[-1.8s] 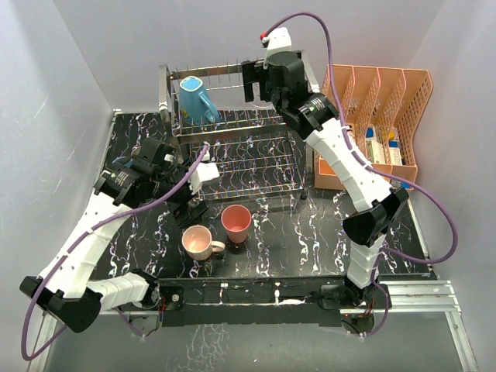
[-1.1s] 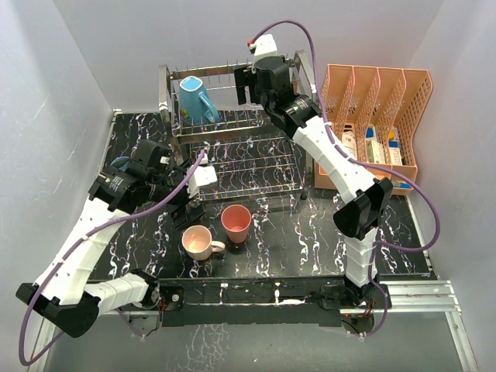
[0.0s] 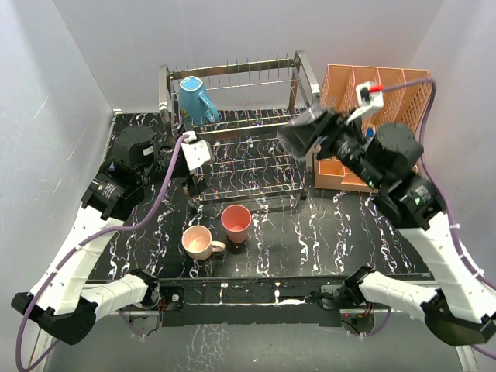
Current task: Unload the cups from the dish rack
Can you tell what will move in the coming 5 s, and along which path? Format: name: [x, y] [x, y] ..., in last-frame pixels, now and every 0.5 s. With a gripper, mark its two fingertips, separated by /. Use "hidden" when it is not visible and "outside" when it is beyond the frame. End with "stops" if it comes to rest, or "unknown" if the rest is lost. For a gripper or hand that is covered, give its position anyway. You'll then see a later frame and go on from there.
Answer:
clear glass cup: [299, 133] [271, 184] [260, 193] [254, 197] [249, 195] [247, 186] [263, 201] [270, 221] [268, 227] stops
robot's left gripper: [211, 143]/[222, 177] [220, 161]/[229, 192] [233, 173]/[240, 198] [236, 175]/[242, 193] [239, 176]/[243, 186] [239, 174]/[240, 176] [257, 188]/[258, 190] [271, 208]/[271, 209] [266, 215]/[266, 221] [269, 190]/[268, 220] [198, 165]/[211, 195]
robot's right gripper: [280, 127]/[301, 126] [256, 172]/[262, 185] [248, 178]/[248, 196] [248, 180]/[243, 201] [238, 177]/[233, 199] [254, 174]/[246, 198] [307, 169]/[311, 191] [332, 159]/[349, 180] [335, 157]/[354, 176] [341, 121]/[364, 138] [326, 66]/[352, 75]

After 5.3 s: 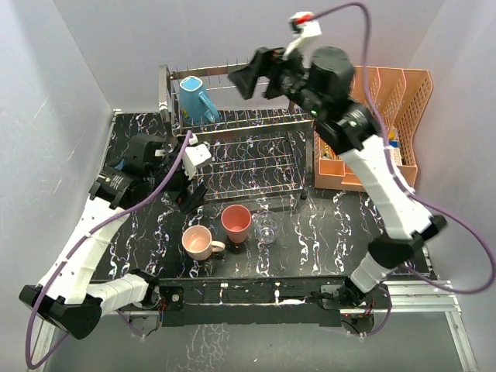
blue mug with yellow flower: [196, 100] [196, 100] [196, 97] [197, 92] [216, 72] [245, 64] [255, 109] [257, 151] [260, 163] [264, 169] [269, 177]
robot's left gripper: [193, 176]/[207, 201] [195, 193]/[208, 215] [196, 192]/[208, 214] [198, 188]/[210, 210] [201, 172]/[214, 195] [202, 155]/[217, 179] [211, 129]/[225, 154] [234, 134]/[244, 163] [244, 141]/[250, 169] [250, 155]/[253, 177] [262, 158]/[262, 161]
robot's right gripper: [231, 73]/[260, 67] [203, 107]/[227, 94] [201, 108]/[214, 99] [205, 100]/[209, 98] [224, 83]/[228, 82] [250, 58]/[254, 58] [276, 128]/[278, 128] [269, 158]/[269, 160] [272, 172]/[271, 175] [274, 175]/[273, 179] [270, 186]/[270, 191]

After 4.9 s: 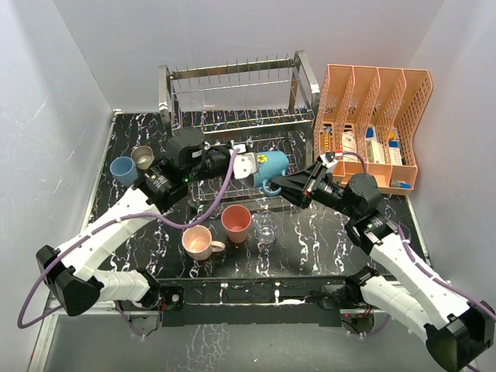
blue mug with yellow flower: [267, 170] [272, 194] [286, 207] [293, 213] stops
robot's left gripper: [258, 156]/[259, 160] [273, 180]/[273, 183] [289, 195]/[288, 197] [295, 203]/[295, 205] [293, 203]/[292, 208] [301, 184]/[297, 210] [210, 170]/[222, 201] [146, 190]/[172, 199] [148, 194]/[173, 196] [152, 195]/[176, 194] [151, 190]/[175, 189]
robot's right gripper: [271, 180]/[270, 183] [295, 180]/[298, 198] [329, 174]/[349, 192] [344, 183]/[367, 202] [349, 185]/[372, 205] [350, 181]/[373, 201] [351, 183]/[374, 201] [359, 192]/[382, 210] [357, 190]/[379, 208] [353, 188]/[376, 204] [350, 183]/[373, 197]

